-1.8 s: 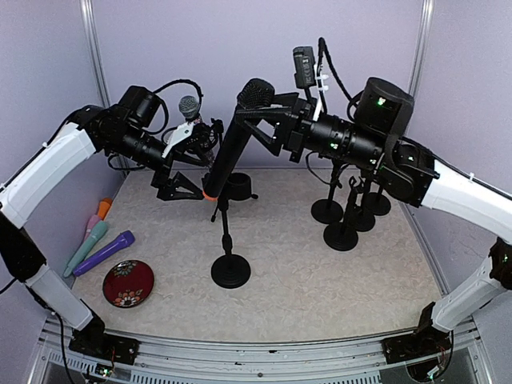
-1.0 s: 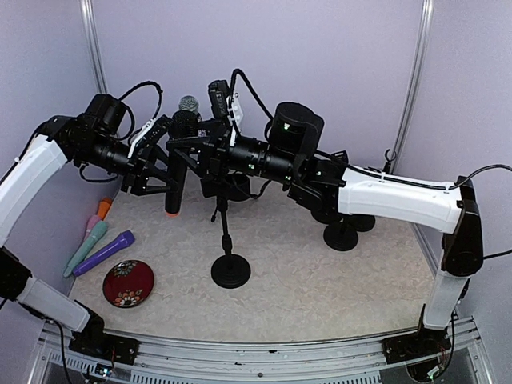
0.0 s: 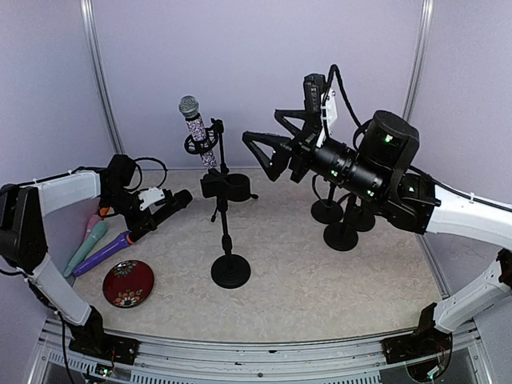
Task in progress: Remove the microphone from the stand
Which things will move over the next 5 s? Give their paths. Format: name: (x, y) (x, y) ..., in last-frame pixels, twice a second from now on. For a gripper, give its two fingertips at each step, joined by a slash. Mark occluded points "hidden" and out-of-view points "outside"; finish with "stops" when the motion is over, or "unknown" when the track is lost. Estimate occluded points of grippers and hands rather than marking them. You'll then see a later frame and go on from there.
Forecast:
black microphone with orange end: (160, 216) (159, 227) (158, 235) (158, 235) (158, 235) (158, 235) (158, 235) hidden hidden hidden hidden
black round-base stand with wide clip: (229, 232) (229, 232) (229, 232) (229, 232) (226, 224) (231, 218) (235, 161) (237, 150) (238, 152) (234, 155) (231, 144)
robot's left gripper: (151, 220)/(154, 228) (149, 228)/(152, 236) (146, 224)/(152, 241) (146, 200)/(155, 225) (136, 166)/(151, 194) (154, 177)/(161, 209) (185, 221)/(177, 264) (198, 214)/(193, 251) (209, 212)/(206, 239) (208, 220)/(208, 226) (208, 223)/(209, 230)
robot's right gripper: (245, 135)/(275, 114) (272, 188)/(301, 166) (248, 238)/(274, 216) (227, 253)/(248, 234) (218, 239)/(229, 229) (225, 234)/(231, 230) (221, 168)/(226, 168) (226, 173)/(231, 175) (225, 166)/(231, 167) (216, 171)/(222, 172) (216, 174)/(219, 173)

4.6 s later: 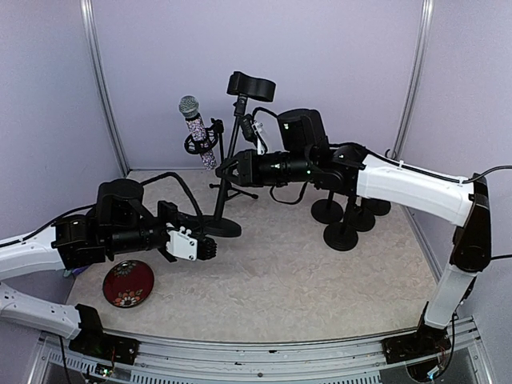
black round-base stand with wide clip: (233, 155) (230, 140) (231, 134) (227, 155) (227, 165) (236, 172) (272, 182) (289, 186) (294, 185) stops
robot's left gripper: (208, 221)/(208, 227) (209, 219)/(209, 225) (214, 211)/(215, 217) (212, 211)/(212, 217) (212, 212)/(212, 218) (204, 188)/(206, 226) (170, 181)/(176, 220) (144, 181)/(155, 215) (152, 178)/(165, 206) (148, 167)/(162, 189) (146, 168)/(161, 190)
robot's right gripper: (217, 173)/(222, 173) (215, 166)/(217, 165) (219, 161)/(220, 152) (237, 147)/(258, 144) (216, 170)/(232, 166) (227, 176)/(232, 174) (276, 187)/(281, 185) (285, 179)/(291, 178) (279, 183)/(307, 180) (260, 192)/(289, 188) (205, 121)/(227, 127)

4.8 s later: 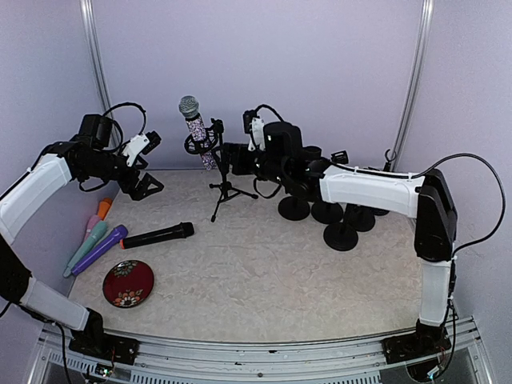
glittery microphone with silver head: (198, 131) (198, 131) (195, 134) (195, 142) (200, 153) (202, 162) (206, 168) (216, 170) (222, 170) (222, 166) (219, 160)
black tripod stand with shock mount: (218, 165) (218, 165) (217, 165) (218, 167) (226, 182) (230, 195) (233, 201) (237, 202) (239, 202) (237, 204) (235, 206)
robot's left gripper: (146, 166)/(162, 188) (145, 175)/(159, 197) (145, 187)/(158, 209) (143, 190)/(157, 214) (155, 170)/(168, 195) (163, 165)/(174, 191) (173, 160)/(182, 187) (199, 153)/(204, 180) (220, 147)/(221, 170) (227, 151)/(227, 161) (224, 142)/(223, 153)
robot's right gripper: (215, 152)/(241, 153) (206, 140)/(222, 148) (207, 140)/(213, 145) (212, 149)/(213, 151) (222, 161)/(223, 162) (217, 172)/(217, 174) (221, 167)/(225, 178) (243, 169)/(256, 181) (253, 190)/(271, 194) (247, 197)/(265, 198) (243, 203)/(263, 202)

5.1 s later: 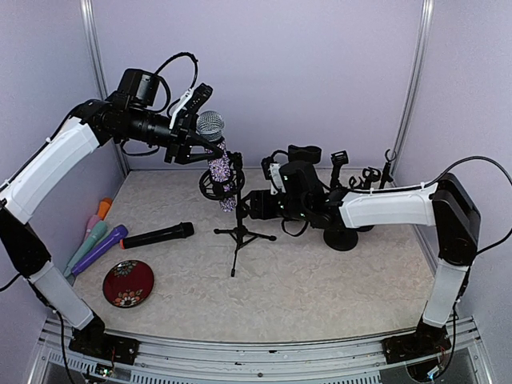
glittery microphone with silver head: (218, 159) (215, 161) (209, 157) (201, 150) (195, 143) (188, 128) (127, 112) (115, 209) (115, 232) stops
black tripod stand with shock mount: (234, 206) (230, 209) (227, 211) (224, 212) (223, 213) (223, 213) (229, 210) (237, 208) stops
robot's left gripper: (223, 142)/(222, 153) (220, 144)/(218, 156) (217, 145)/(215, 157) (204, 131)/(202, 143) (198, 124)/(196, 137) (188, 99)/(186, 112) (123, 93)/(128, 102) (123, 200)/(128, 211) (123, 217)/(128, 227) (125, 218)/(133, 230) (125, 216)/(135, 229)
robot's right gripper: (243, 202)/(263, 200) (233, 204)/(256, 195) (225, 202)/(241, 192) (241, 233)/(252, 224) (232, 214)/(255, 193) (220, 209)/(239, 190) (232, 204)/(247, 193) (242, 204)/(256, 194) (246, 205)/(261, 196) (248, 206)/(265, 196) (247, 210)/(266, 199)

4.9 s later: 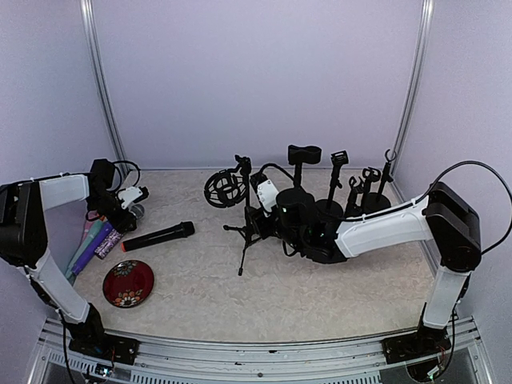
robot's left gripper: (125, 216)/(134, 229) (129, 201)/(142, 217) (135, 203)/(150, 218) (131, 206)/(147, 221) (131, 205)/(147, 221) (131, 205)/(148, 221) (131, 205)/(148, 221) (130, 204)/(147, 220) stops
robot's right gripper: (247, 209)/(265, 199) (246, 204)/(273, 191) (255, 213)/(273, 207) (250, 215)/(263, 212) (251, 215)/(259, 213) (252, 214)/(255, 213) (249, 216)/(254, 214) (247, 215)/(266, 208) (251, 213)/(263, 213) (250, 212)/(254, 213) (250, 213)/(255, 212)

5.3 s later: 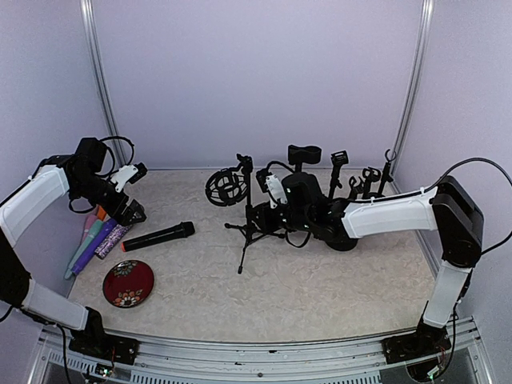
black tripod stand with shock mount: (242, 206) (242, 206) (242, 206) (242, 206) (242, 206) (243, 206) (244, 210) (242, 222) (242, 226) (241, 216) (238, 190)
robot's left gripper: (127, 202)/(144, 219) (126, 202)/(144, 219) (126, 202)/(144, 219) (126, 200)/(144, 217) (126, 198)/(143, 214) (126, 198)/(144, 215) (124, 198)/(143, 214) (124, 198)/(142, 214) (120, 194)/(139, 209) stops
robot's right gripper: (251, 214)/(256, 212) (253, 210)/(270, 206) (254, 211)/(265, 212) (251, 214)/(257, 215) (250, 214)/(254, 215) (251, 215)/(256, 213) (253, 216)/(260, 212) (262, 202)/(281, 196) (261, 211)/(279, 207) (244, 220)/(258, 214) (242, 190)/(251, 187)

